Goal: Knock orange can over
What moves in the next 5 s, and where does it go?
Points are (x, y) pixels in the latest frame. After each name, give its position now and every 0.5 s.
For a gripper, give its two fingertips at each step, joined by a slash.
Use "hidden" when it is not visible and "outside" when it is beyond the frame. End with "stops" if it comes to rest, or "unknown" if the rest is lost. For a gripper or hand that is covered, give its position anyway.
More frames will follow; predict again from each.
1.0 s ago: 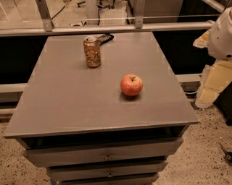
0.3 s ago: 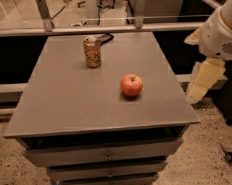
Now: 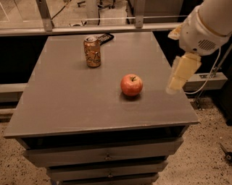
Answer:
orange soda can: (92, 52) (92, 52) (92, 52) (92, 52) (92, 52) (92, 52) (92, 52) (91, 52) (87, 53) (78, 62) (68, 71)
robot gripper: (170, 91)/(169, 35) (142, 79)/(145, 28) (124, 73)/(130, 26) (112, 71)/(120, 27) (103, 69)/(114, 29) (98, 68)/(109, 31) (92, 67)/(104, 32) (86, 70)/(97, 35) (78, 72)/(86, 35) (81, 71)/(89, 32) (83, 71)/(91, 29)

